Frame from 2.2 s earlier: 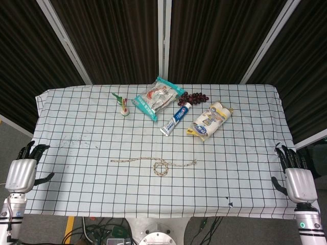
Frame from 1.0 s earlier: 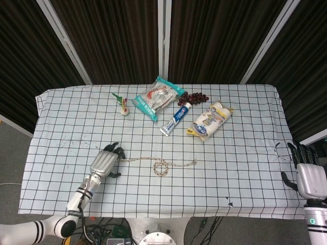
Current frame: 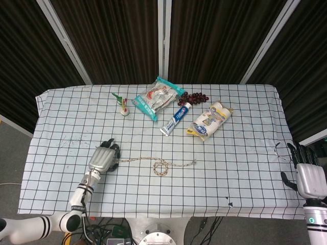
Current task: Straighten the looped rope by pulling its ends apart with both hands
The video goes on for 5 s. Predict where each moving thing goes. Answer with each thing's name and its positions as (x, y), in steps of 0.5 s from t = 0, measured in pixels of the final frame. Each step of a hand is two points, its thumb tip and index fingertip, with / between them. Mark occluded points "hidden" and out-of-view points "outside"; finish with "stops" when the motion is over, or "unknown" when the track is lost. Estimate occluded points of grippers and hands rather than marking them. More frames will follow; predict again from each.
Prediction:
left robot hand: (118, 163)/(119, 158) (118, 162)/(118, 159) (118, 162)/(118, 159) (117, 161)/(118, 159) (116, 161)/(116, 158) (115, 160)/(115, 158) (114, 160)/(115, 157) stops
right robot hand: (282, 172)/(288, 143) (282, 173)/(287, 143) (282, 173)/(287, 143) (282, 172)/(288, 143) (258, 173)/(257, 145) (219, 170)/(211, 146) (198, 168)/(189, 151) (189, 169)/(182, 157) (187, 167)/(183, 161) (187, 166)/(184, 163) (186, 166)/(185, 164)

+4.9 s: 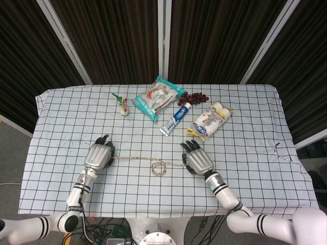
braided beige rope: (153, 164) (153, 164) (153, 164) (153, 164) (153, 164) (153, 164) (153, 164) (153, 164) (154, 164) (156, 162) (163, 159)
left robot hand: (112, 159)/(113, 157) (112, 159)/(113, 157) (112, 159)/(113, 157) (112, 159)/(113, 157) (112, 159)/(113, 157) (112, 159)/(112, 157) (112, 159)/(112, 157) (112, 159)/(112, 157) (106, 156)/(106, 154) (96, 152)/(96, 150) (87, 155)/(87, 152)
right robot hand: (186, 166)/(185, 164) (186, 166)/(185, 164) (187, 166)/(185, 164) (187, 166)/(185, 164) (187, 166)/(185, 163) (186, 166)/(184, 163) (186, 165)/(185, 163) (186, 165)/(185, 163) (192, 165)/(192, 163) (206, 165)/(205, 163) (231, 171)/(231, 169)

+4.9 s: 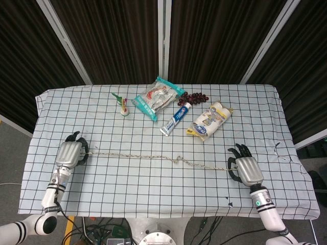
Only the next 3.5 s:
braided beige rope: (162, 158) (165, 161) (167, 164) stops
right robot hand: (229, 171)/(229, 168) (239, 173)/(239, 170) (243, 171)/(243, 168) (244, 171)/(244, 168) (244, 171)/(244, 169) (245, 171)/(245, 165) (248, 171)/(247, 155) (252, 169)/(251, 147)

